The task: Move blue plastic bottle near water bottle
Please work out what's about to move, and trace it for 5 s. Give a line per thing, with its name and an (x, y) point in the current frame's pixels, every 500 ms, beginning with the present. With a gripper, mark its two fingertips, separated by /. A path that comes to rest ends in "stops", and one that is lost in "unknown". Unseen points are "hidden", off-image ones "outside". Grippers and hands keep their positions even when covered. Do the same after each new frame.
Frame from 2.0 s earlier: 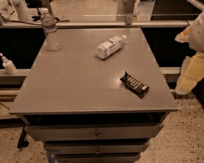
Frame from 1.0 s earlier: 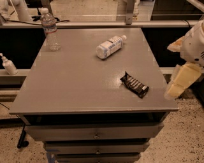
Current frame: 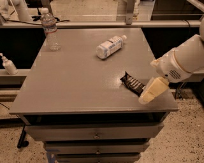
black wrapped snack bar: (135, 85) (135, 85) (135, 85) (133, 85) (133, 85) (131, 83) (128, 79) stops
robot gripper with yellow fingers: (141, 102)/(151, 64) (136, 100)/(146, 69) (132, 94)/(139, 77) (133, 91)/(136, 81) (133, 91)/(136, 81) (130, 85)/(133, 76) (126, 72)/(127, 68) (126, 69)/(126, 66) (126, 72)/(126, 69) (124, 80)/(127, 71) (122, 89)/(131, 65)

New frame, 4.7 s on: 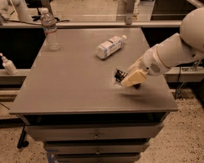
black wrapped snack bar: (128, 79) (128, 79) (128, 79) (128, 79) (128, 78) (127, 75) (123, 71) (117, 67) (105, 61) (92, 57) (84, 57)
robot gripper with yellow fingers: (122, 84)/(128, 70) (121, 91)/(133, 63) (121, 93)/(133, 64) (121, 91)/(130, 70) (123, 86)/(128, 71) (124, 79)/(127, 70) (119, 75)/(123, 66) (114, 71)/(117, 62) (101, 64)/(105, 56) (88, 61)/(92, 53) (79, 60)/(83, 52)

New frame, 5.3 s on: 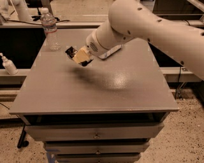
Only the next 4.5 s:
black wrapped snack bar: (79, 57) (77, 53) (75, 51) (70, 51) (65, 51) (64, 52) (62, 53) (63, 54) (62, 57) (62, 57)
robot gripper with yellow fingers: (74, 60)/(78, 52) (73, 56)/(77, 48) (70, 54)/(75, 46) (65, 54)/(69, 46) (61, 54)/(65, 46) (59, 55)/(63, 47) (57, 55)/(62, 48) (56, 56)/(63, 47) (52, 60)/(65, 46) (58, 60)/(73, 43)

